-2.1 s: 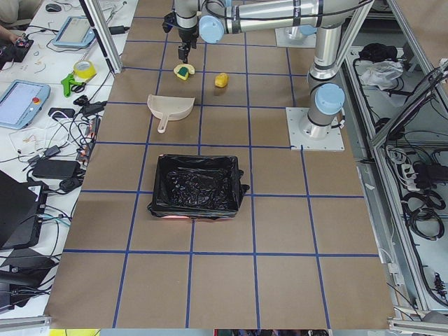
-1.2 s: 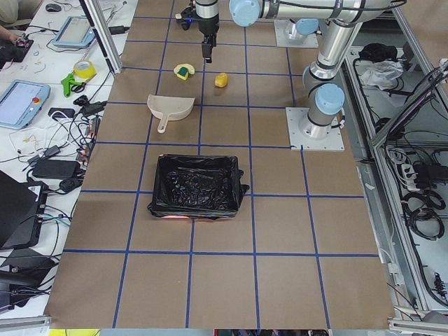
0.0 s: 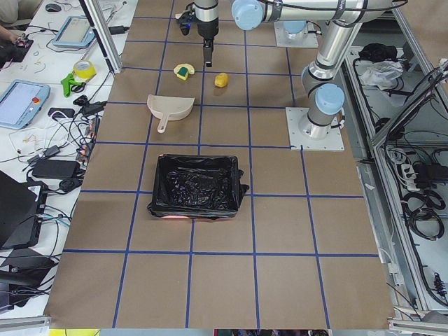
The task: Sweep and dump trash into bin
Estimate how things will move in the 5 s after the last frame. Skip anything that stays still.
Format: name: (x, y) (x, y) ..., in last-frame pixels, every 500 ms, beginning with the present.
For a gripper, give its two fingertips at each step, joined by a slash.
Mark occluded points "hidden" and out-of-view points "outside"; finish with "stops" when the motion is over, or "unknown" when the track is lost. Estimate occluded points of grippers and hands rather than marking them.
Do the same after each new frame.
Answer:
beige hand brush with dark bristles: (195, 15) (195, 15) (192, 17) (189, 18) (186, 19) (189, 38) (195, 55) (199, 64) hidden hidden hidden
yellow and green sponge: (183, 74) (183, 74) (183, 74) (183, 74) (183, 74) hidden hidden hidden hidden (175, 108) (179, 107)
robot's left gripper: (209, 67)/(210, 52) (199, 77)/(190, 62) (194, 92)/(178, 82) (183, 103)/(166, 95) (175, 111)/(157, 105) (173, 122)/(155, 117) (171, 126)/(152, 122) (168, 126)/(157, 124) stops
robot's right gripper: (208, 8)/(202, 1) (214, 13)/(207, 7) (211, 12)/(209, 9) (208, 5)/(207, 3) (205, 16)/(204, 13) (208, 39)/(208, 36) (216, 56)/(216, 53) (213, 69)/(213, 66) (207, 81)/(208, 78) (205, 88)/(206, 85) (201, 84)/(202, 81)

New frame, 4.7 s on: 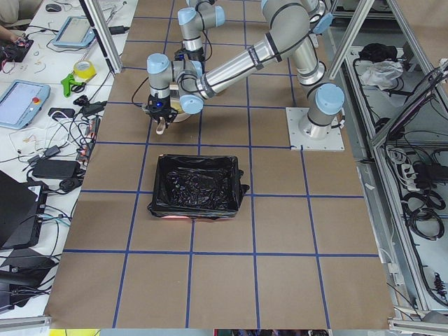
beige dustpan: (170, 111) (177, 109) (185, 107) (196, 107) (206, 106) (210, 106) (210, 106) (209, 106) (209, 106) (203, 100) (195, 91)
beige hand brush with dark bristles: hidden hidden (199, 48) hidden hidden hidden hidden (218, 86) (217, 79) (209, 60) (198, 35)
yellow and green sponge: (175, 108) (182, 106) (189, 104) hidden hidden hidden hidden hidden hidden hidden hidden
yellow toy potato: hidden hidden hidden hidden (221, 80) (221, 80) (221, 87) (222, 96) (221, 97) (216, 92) (208, 84)
robot's left gripper: (167, 127)/(160, 126) (168, 125)/(162, 123) (182, 122)/(176, 121) (196, 123)/(190, 122) (206, 122)/(200, 121) (211, 122)/(204, 121) (210, 121)/(204, 121) (210, 121)/(203, 121) (210, 121)/(203, 120) (207, 118)/(200, 117) (195, 105)/(188, 104)
robot's right gripper: (203, 89)/(204, 86) (203, 73)/(204, 70) (220, 49)/(221, 45) (244, 47)/(245, 44) (257, 60)/(259, 57) (257, 68)/(258, 65) (249, 79)/(250, 75) (240, 87)/(241, 83) (238, 82)/(239, 79) (231, 55)/(231, 52) (215, 29)/(216, 26)

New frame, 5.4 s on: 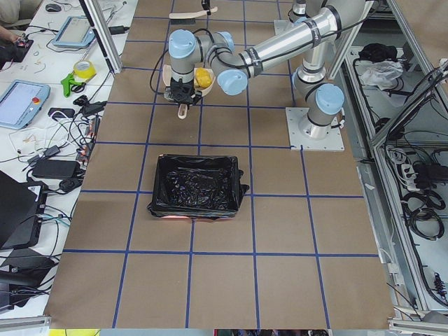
beige dustpan: (188, 84) (196, 112) (203, 142) (206, 169) (195, 184) (185, 195) (177, 192) (172, 188) (169, 182) (165, 177) (160, 172)
yellow and green sponge: hidden (199, 111) (201, 142) (201, 169) (191, 182) (182, 189) (177, 183) (175, 180) (175, 175) hidden hidden
toy croissant: hidden hidden hidden (202, 162) (193, 176) (187, 184) (190, 176) (196, 175) stops
yellow toy potato: (202, 78) (211, 107) (216, 137) (218, 164) (213, 180) (209, 190) (206, 186) (210, 190) stops
robot's left gripper: (188, 109)/(181, 108) (193, 144)/(185, 142) (195, 173)/(186, 170) (183, 197)/(175, 192) (169, 212)/(161, 206) (155, 207)/(148, 201) (143, 196)/(137, 189) (140, 190)/(135, 183) (139, 181)/(134, 173) (132, 163)/(129, 156) (125, 148)/(122, 143)
robot's right gripper: (209, 15)/(209, 12) (208, 8)/(208, 6) (207, 8)/(207, 5) (208, 11)/(208, 9) (208, 12)/(208, 9) (207, 12)/(207, 9) (203, 6)/outside outside outside outside outside

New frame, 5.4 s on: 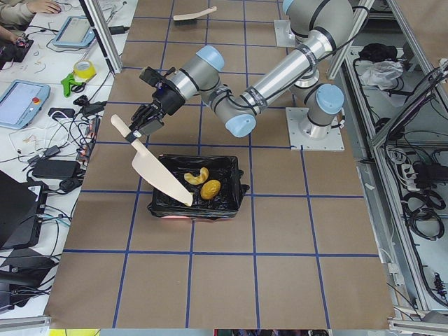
beige dustpan: (156, 169) (164, 147) (172, 126) (178, 108) (180, 103) (177, 102) (172, 103) (169, 104) (170, 106) stops
robot's left gripper: (126, 142)/(124, 138) (135, 130)/(131, 124) (148, 119)/(142, 114) (160, 116)/(153, 112) (168, 116)/(161, 113) (171, 121)/(164, 119) (171, 125)/(164, 123) (170, 124)/(163, 123) (170, 126)/(164, 125) (170, 128)/(163, 127) (168, 124)/(162, 123)

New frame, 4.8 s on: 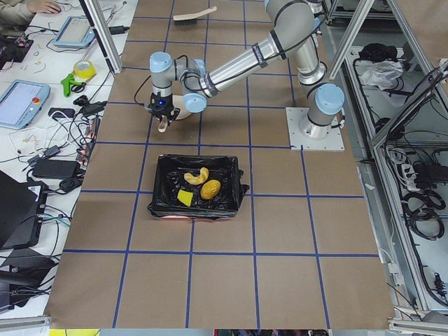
robot's left gripper: (169, 125)/(162, 124) (168, 123)/(162, 122) (167, 124)/(161, 123) (168, 123)/(155, 121) (169, 109)/(151, 102) (167, 97)/(151, 86) (171, 84)/(165, 69) (181, 70)/(178, 55) (206, 59)/(202, 43) (212, 59)/(210, 43) (220, 62)/(219, 49)

